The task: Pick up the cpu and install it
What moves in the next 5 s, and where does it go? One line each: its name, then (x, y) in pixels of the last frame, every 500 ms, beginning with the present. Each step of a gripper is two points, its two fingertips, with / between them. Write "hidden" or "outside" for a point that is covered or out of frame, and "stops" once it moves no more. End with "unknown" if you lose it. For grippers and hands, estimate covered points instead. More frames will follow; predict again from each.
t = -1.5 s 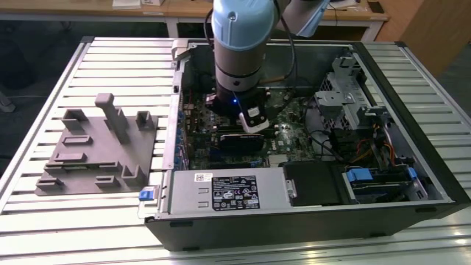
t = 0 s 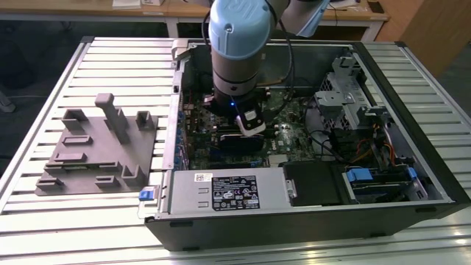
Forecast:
gripper: (232, 124)/(232, 124) (231, 125)/(231, 125) (231, 124)/(231, 124) (232, 121)/(231, 121) (232, 116)/(232, 116) (232, 115)/(232, 115) (234, 115)/(233, 115) (236, 116)/(236, 116) (240, 117)/(240, 117) (245, 116)/(245, 116) (248, 115)/(248, 115)

